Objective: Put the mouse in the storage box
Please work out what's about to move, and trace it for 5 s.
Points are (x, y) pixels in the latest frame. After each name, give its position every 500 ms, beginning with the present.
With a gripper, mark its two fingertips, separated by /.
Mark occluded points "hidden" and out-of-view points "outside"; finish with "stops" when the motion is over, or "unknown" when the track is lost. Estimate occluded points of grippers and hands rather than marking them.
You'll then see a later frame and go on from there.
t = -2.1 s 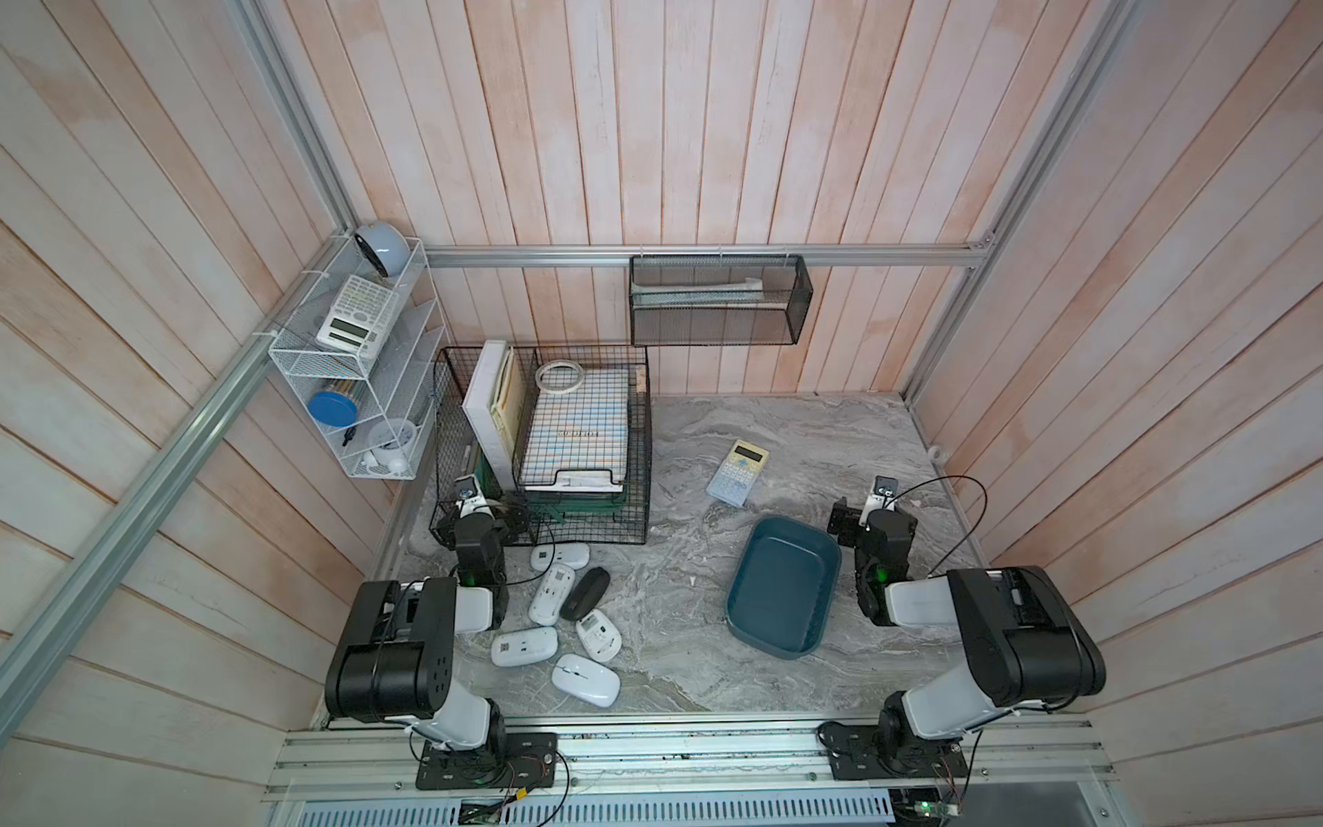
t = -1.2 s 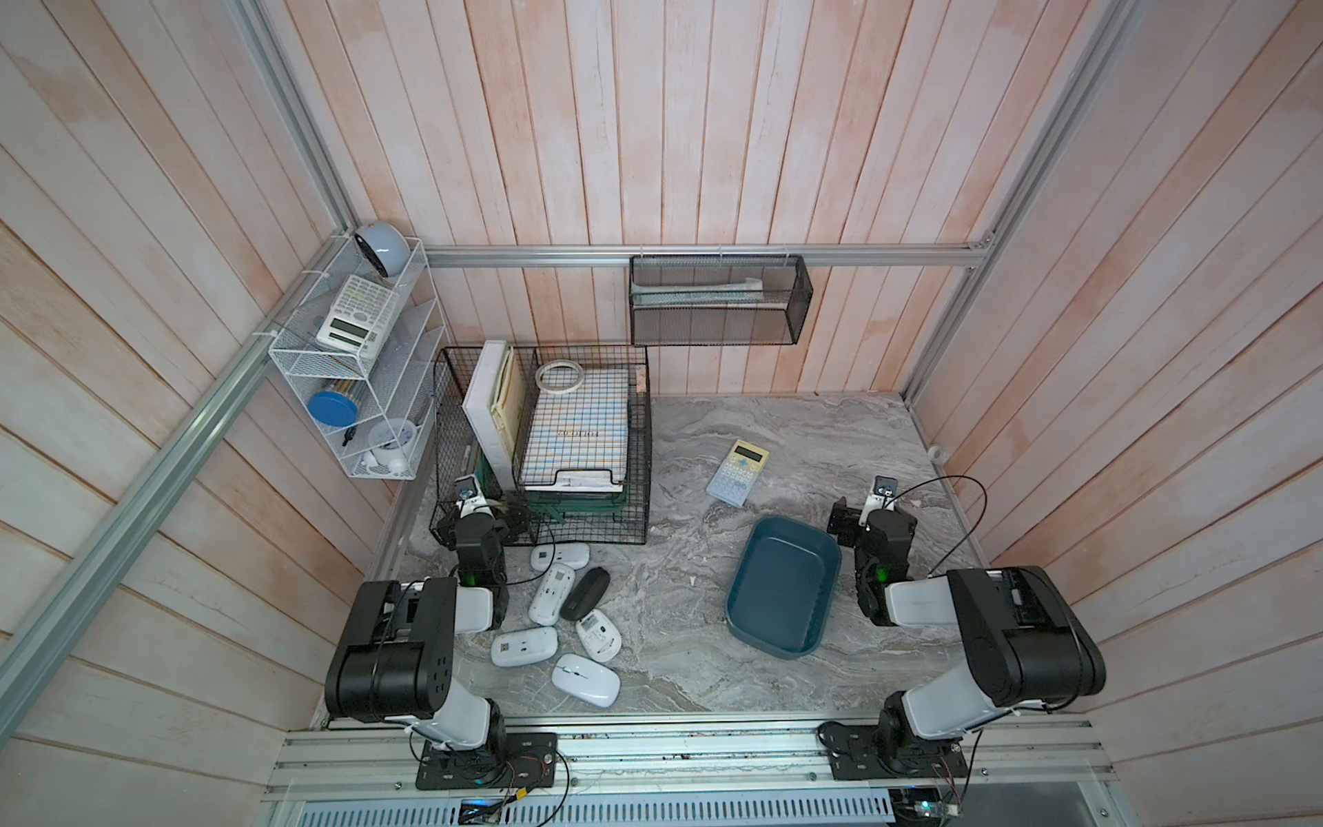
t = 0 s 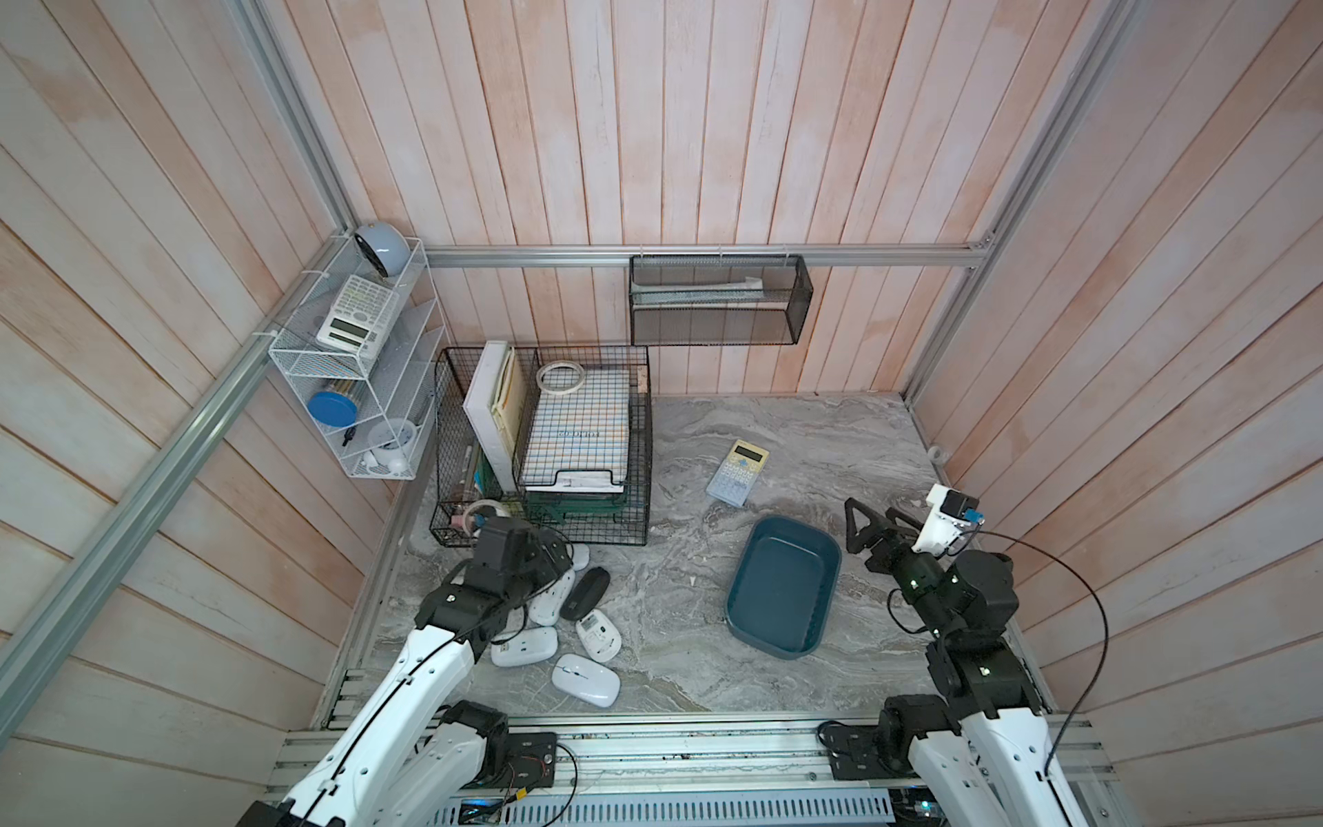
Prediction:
small white mouse: (599, 635) (599, 635) (599, 635) (599, 635) (676, 554) (685, 552) (700, 548) (748, 547) (802, 558) stops
robot's left gripper: (516, 574)/(561, 544) (559, 638)/(612, 618) (573, 641)/(615, 630) (604, 620)/(637, 615) (654, 544)/(684, 564) (681, 542)/(701, 577) (680, 540)/(702, 578) (600, 538)/(654, 557) (525, 598)/(578, 582) (536, 608)/(586, 593) (549, 598)/(599, 586)
robot's right gripper: (849, 500)/(888, 510) (833, 527)/(871, 539) (835, 528)/(872, 540) (831, 535)/(867, 548) (773, 540)/(792, 549) (694, 552)/(713, 555) (672, 556)/(680, 557) (762, 527)/(775, 529) (798, 549)/(813, 546) (794, 542)/(809, 536) (774, 542)/(809, 531)

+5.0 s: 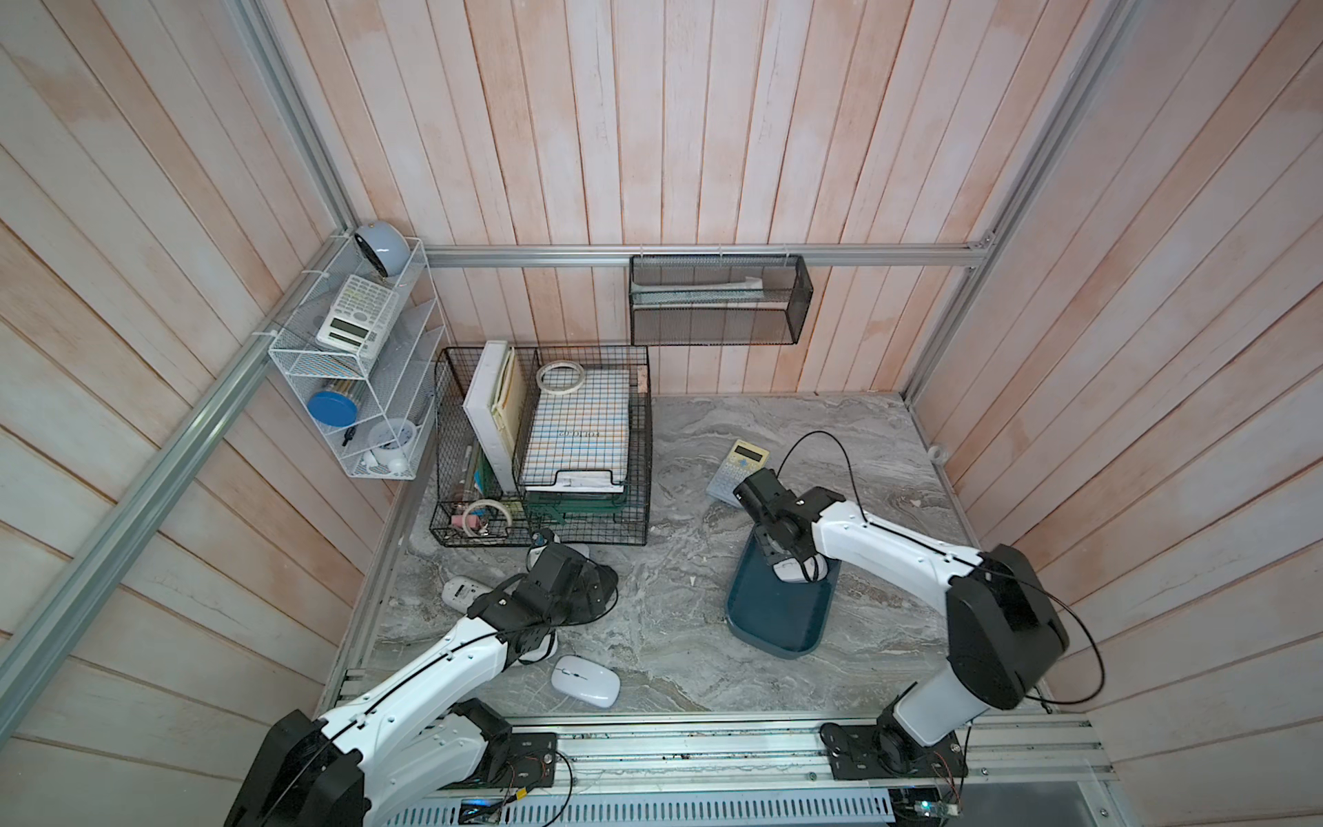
black mouse: (593, 591) hidden hidden hidden hidden (697, 575) (713, 585) (714, 581) (732, 566) (798, 568) (785, 578)
robot's left gripper: (547, 600)/(597, 588) (584, 583)/(633, 584) (577, 590)/(625, 591) (582, 601)/(615, 601) (599, 583)/(630, 587) (685, 575)/(706, 608) (689, 578)/(707, 613) (689, 578)/(707, 613) (663, 562)/(702, 611) (607, 561)/(660, 592) (597, 562)/(651, 589)
robot's right gripper: (776, 544)/(811, 532) (781, 541)/(821, 537) (781, 549)/(820, 545) (782, 548)/(821, 544) (780, 551)/(818, 548) (752, 555)/(771, 550) (709, 576)/(727, 573) (687, 596)/(698, 593) (726, 556)/(737, 556) (790, 570)/(806, 568) (783, 578)/(798, 574)

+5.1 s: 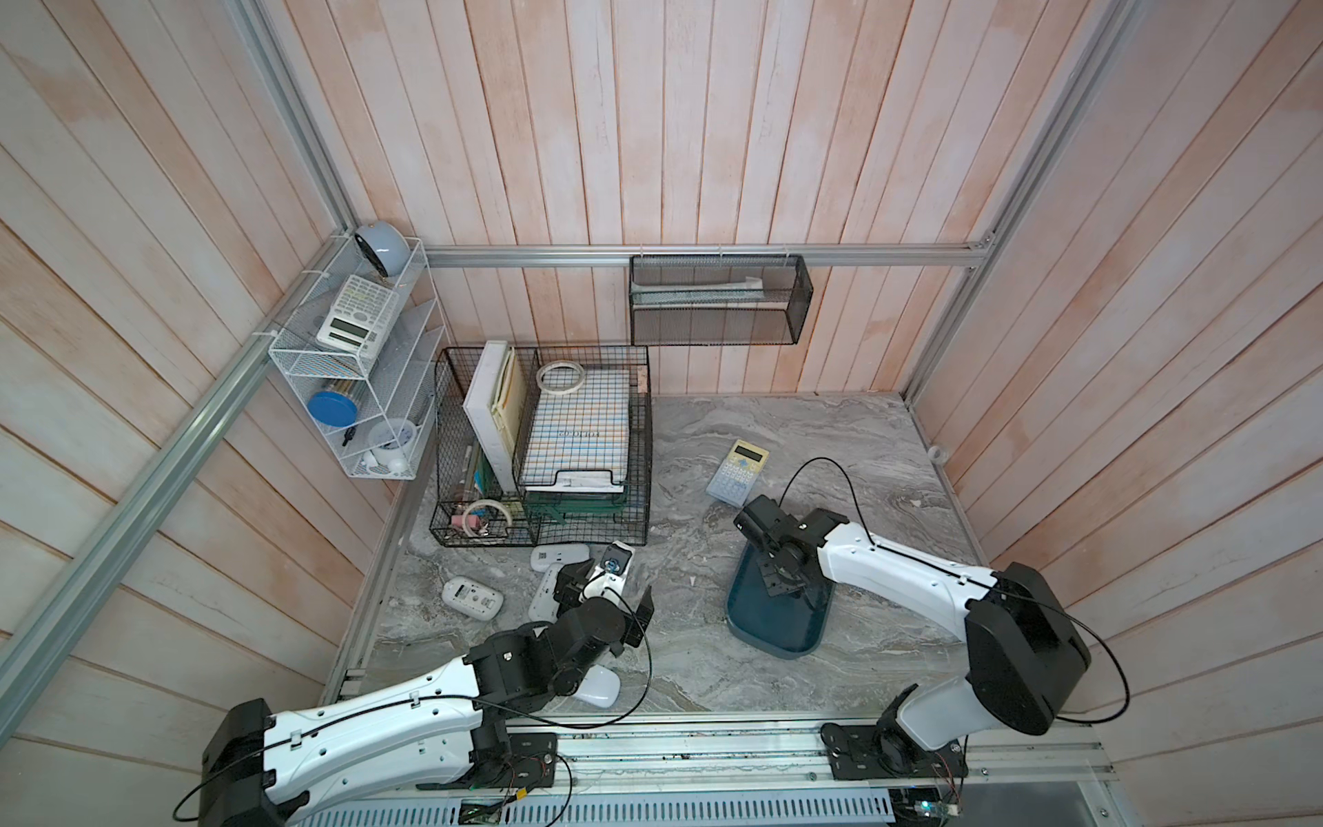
flat white mouse: (585, 680) (585, 680) (585, 680) (585, 680) hidden hidden hidden hidden hidden (583, 684) (623, 614)
robot's left gripper: (594, 562)/(648, 589) (588, 563)/(643, 588) (561, 569)/(619, 578) (548, 620)/(603, 605) (553, 671)/(607, 648) (557, 683)/(609, 654) (559, 691)/(614, 667) (576, 704)/(630, 680) (570, 679)/(619, 650) (569, 674)/(605, 662) (594, 647)/(628, 643)
robot's right gripper: (784, 577)/(798, 572) (773, 573)/(803, 562) (744, 575)/(777, 561) (747, 566)/(781, 557) stops

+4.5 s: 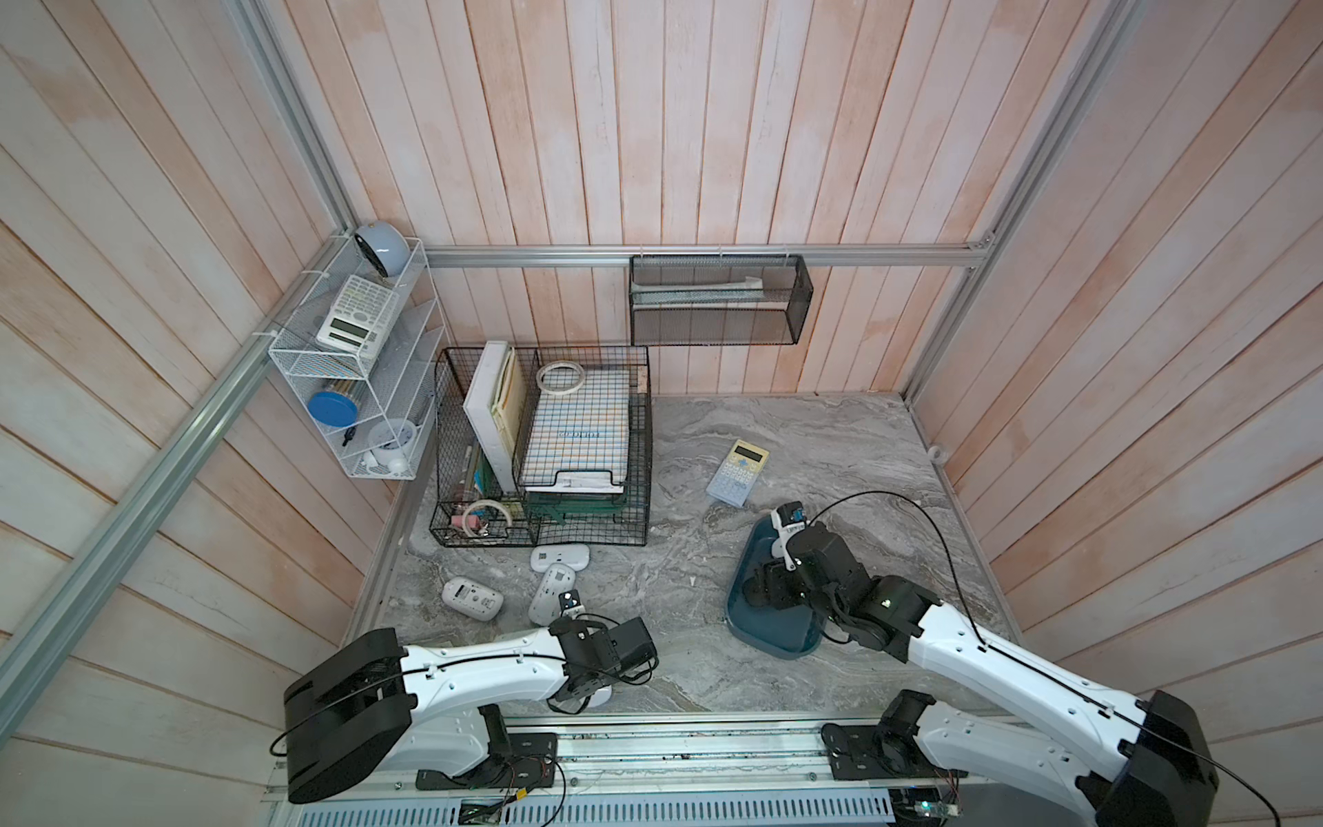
flat white mouse: (583, 684) (623, 614) (663, 544) (675, 556) (678, 560) (687, 550) (734, 567) (778, 595) (774, 593) (770, 589) (767, 602)
robot's left gripper: (569, 674)/(605, 662) (594, 647)/(628, 643) (645, 537)/(679, 552) (667, 543)/(693, 572) (666, 548)/(691, 578) (653, 537)/(695, 583) (579, 537)/(638, 555) (570, 558)/(628, 571) (573, 560)/(630, 574) (567, 569)/(625, 578) (526, 596)/(583, 584)
robot's right gripper: (753, 567)/(786, 559) (753, 569)/(787, 561) (748, 544)/(777, 537) (708, 548)/(729, 540) (667, 559)/(679, 556) (659, 567)/(668, 565) (765, 537)/(775, 540) (764, 591)/(775, 594) (767, 583)/(779, 586) (764, 572)/(790, 579) (793, 565)/(824, 571)

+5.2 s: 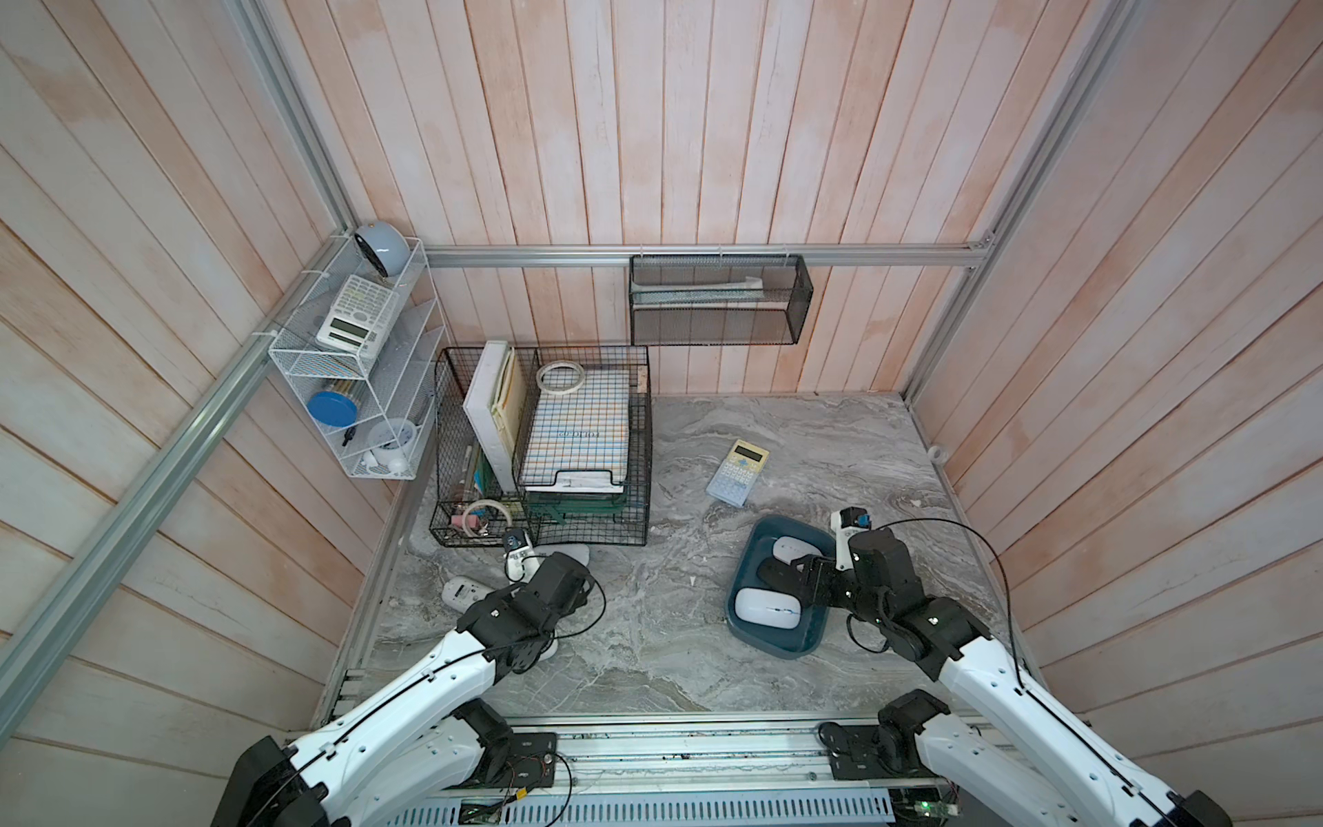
white mouse: hidden (550, 602) (562, 608) (577, 606) (590, 599) (666, 566) (707, 575) (715, 578) (731, 568) hidden hidden
robot's left gripper: (513, 594)/(567, 574) (529, 593)/(578, 574) (551, 601)/(597, 582) (558, 611)/(594, 600) (573, 606)/(603, 599) (663, 561)/(690, 579) (698, 572)/(717, 604) (698, 568)/(717, 600) (674, 552)/(713, 602) (566, 570)/(622, 574) (531, 599)/(588, 589)
robot's right gripper: (792, 564)/(822, 569) (789, 562)/(820, 566) (789, 562)/(818, 565) (787, 562)/(817, 565) (786, 562)/(815, 565) (769, 551)/(788, 553) (720, 561)/(734, 560) (686, 581)/(697, 579) (703, 566)/(712, 566) (803, 560)/(819, 559) (804, 571)/(821, 568)

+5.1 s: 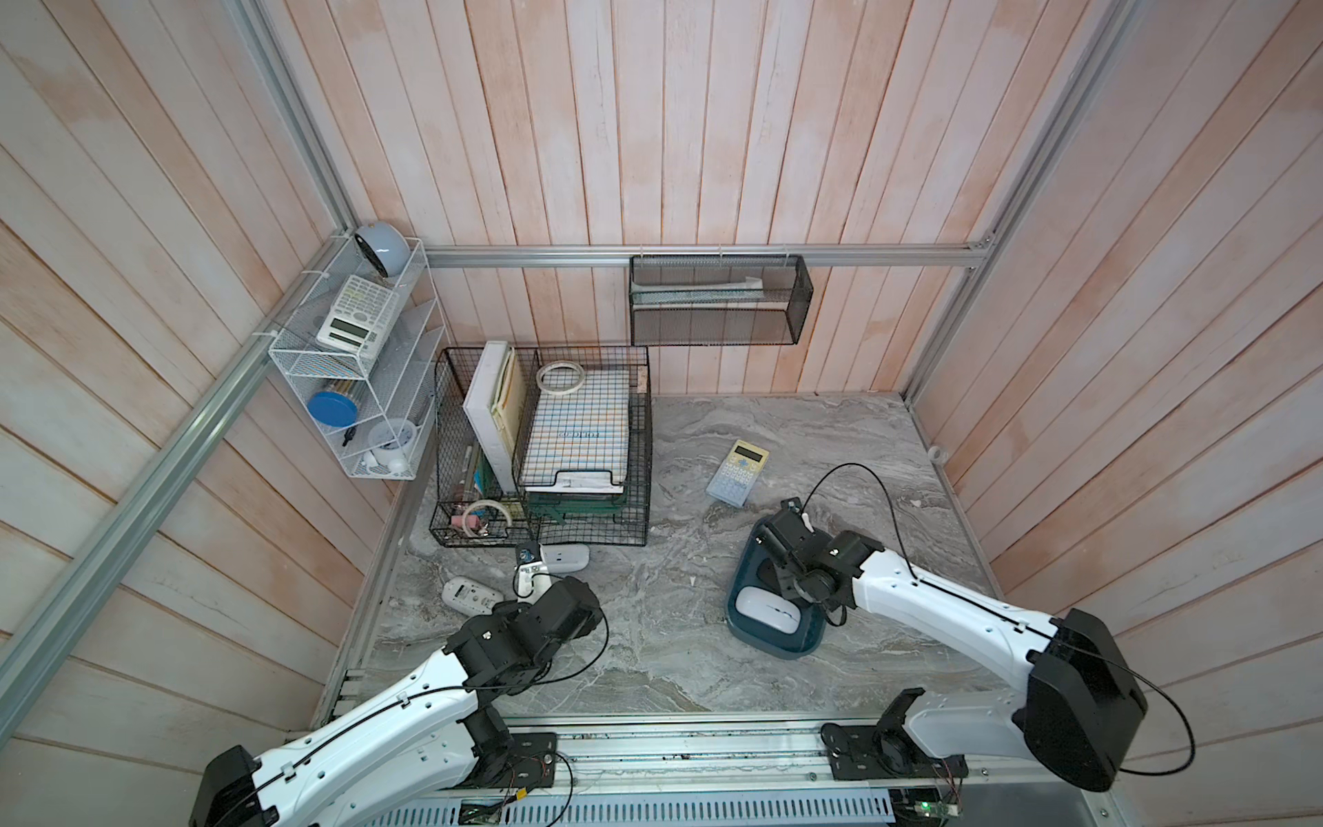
white mouse: hidden hidden (523, 649) (523, 649) (523, 649) hidden hidden hidden (531, 647) (540, 639) (577, 550)
robot's left gripper: (524, 604)/(581, 592) (502, 619)/(559, 596) (488, 627)/(544, 597) (486, 635)/(541, 603) (484, 641)/(538, 606) (493, 663)/(543, 625) (513, 667)/(554, 635) (517, 662)/(556, 629) (514, 658)/(549, 629) (524, 647)/(552, 625) (576, 566)/(605, 554)
robot's right gripper: (797, 569)/(818, 565) (757, 564)/(796, 551) (764, 556)/(806, 544) (778, 562)/(818, 550) stops

